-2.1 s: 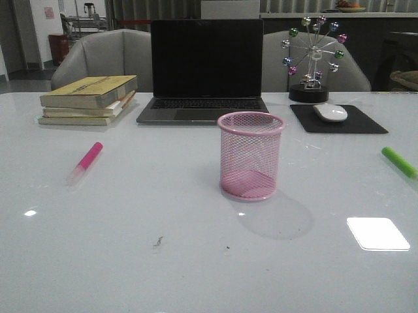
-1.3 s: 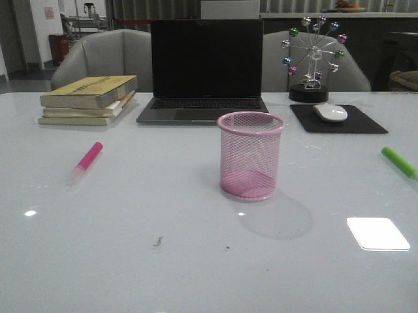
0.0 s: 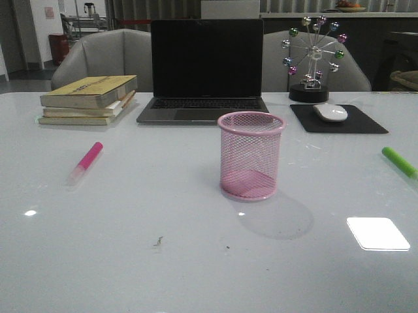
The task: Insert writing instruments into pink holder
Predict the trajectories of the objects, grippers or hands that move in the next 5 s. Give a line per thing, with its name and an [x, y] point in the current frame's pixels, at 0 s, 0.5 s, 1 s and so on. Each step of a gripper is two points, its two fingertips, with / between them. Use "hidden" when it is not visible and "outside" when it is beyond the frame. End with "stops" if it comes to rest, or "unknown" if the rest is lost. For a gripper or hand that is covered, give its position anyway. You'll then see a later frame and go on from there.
left gripper: outside outside outside outside [0, 27]/[37, 23] [39, 62]/[78, 57] [51, 111]/[87, 109] [65, 124]/[99, 124] [71, 129]/[104, 128] [71, 138]/[104, 137] [72, 148]/[104, 147]
right gripper: outside outside outside outside outside outside outside [399, 87]/[417, 87] [389, 116]/[417, 116] [382, 144]/[417, 144] [380, 151]/[417, 151]

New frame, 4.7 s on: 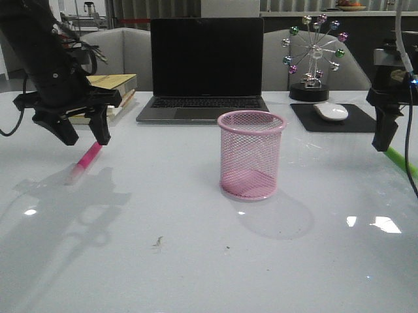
left gripper: [72, 144]/[104, 144] [72, 151]/[104, 150] [70, 151]/[103, 149] [67, 150]/[99, 150] [69, 150]/[102, 152] [72, 152]/[105, 152] [70, 154]/[103, 154] stops
right gripper: [380, 151]/[417, 151] [380, 151]/[417, 151] [379, 151]/[417, 151] [379, 151]/[417, 151] [379, 151]/[417, 151] [379, 151]/[417, 151] [379, 151]/[417, 151] [380, 151]/[417, 151] [380, 152]/[417, 152] [378, 152]/[417, 152] [377, 161]/[417, 161]

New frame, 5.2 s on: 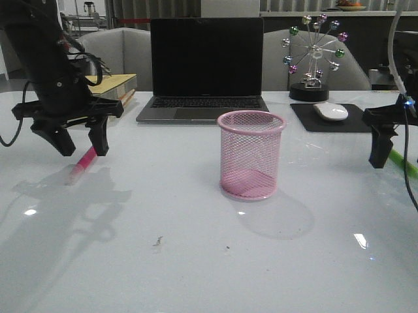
green highlighter pen: [402, 164] [402, 164] [401, 164] [398, 150] [381, 106] [352, 77] [339, 71] [337, 65] [318, 53] [289, 51] [256, 58]
right gripper: [377, 168]/[417, 167] [385, 170]/[417, 168] [392, 168]/[411, 167] [388, 153]/[407, 152] [371, 107]/[389, 107] [342, 78]/[358, 77] [329, 73]/[346, 70] [326, 63]/[344, 60] [306, 47]/[323, 44] [276, 48]/[293, 43] [245, 61]/[259, 53]

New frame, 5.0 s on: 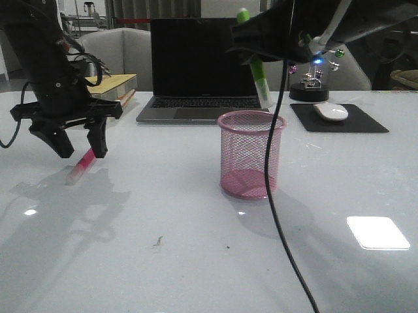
pink highlighter pen: [85, 163] [85, 163] [85, 163] [82, 163] [80, 163] [78, 162] [82, 142] [94, 92] [108, 65] [137, 55] [184, 36]
green highlighter pen: [254, 58] [239, 79] [245, 143] stops
left gripper: [67, 157]/[101, 157] [67, 157]/[101, 157] [67, 157]/[101, 157] [70, 158]/[97, 158] [73, 160]/[94, 160] [76, 161]/[91, 161] [79, 140]/[95, 141] [91, 91]/[107, 91] [106, 64]/[121, 64] [134, 51]/[150, 52] [181, 29]/[197, 30]
right gripper: [243, 61]/[257, 53] [221, 85]/[243, 73] [217, 83]/[242, 79] [248, 58]/[278, 55] [279, 33]/[313, 31] [310, 9]/[347, 8] [310, 13]/[348, 11] [312, 17]/[350, 14] [321, 21]/[362, 18] [332, 24]/[373, 21] [338, 24]/[377, 21]

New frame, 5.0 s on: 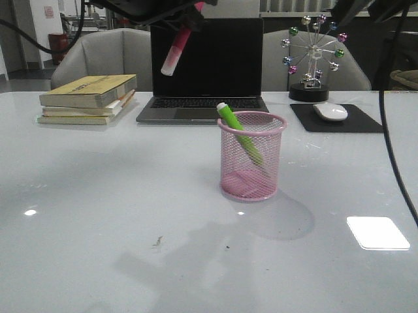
pink highlighter pen: [184, 36] [212, 14] [238, 28] [253, 48] [268, 66] [268, 65] [267, 75] [266, 90] [261, 142] stops
left gripper: [181, 29]/[197, 30] [207, 2]/[223, 2] [235, 14]/[252, 14] [252, 36]/[265, 39] [268, 57]/[278, 62] [268, 54]/[278, 61] [267, 65]/[277, 71] [266, 74]/[276, 80] [263, 90]/[274, 97] [250, 57]/[264, 64] [216, 4]/[234, 8]
right gripper: [338, 24]/[377, 21] [400, 11]/[417, 9] [405, 11]/[417, 9] stops

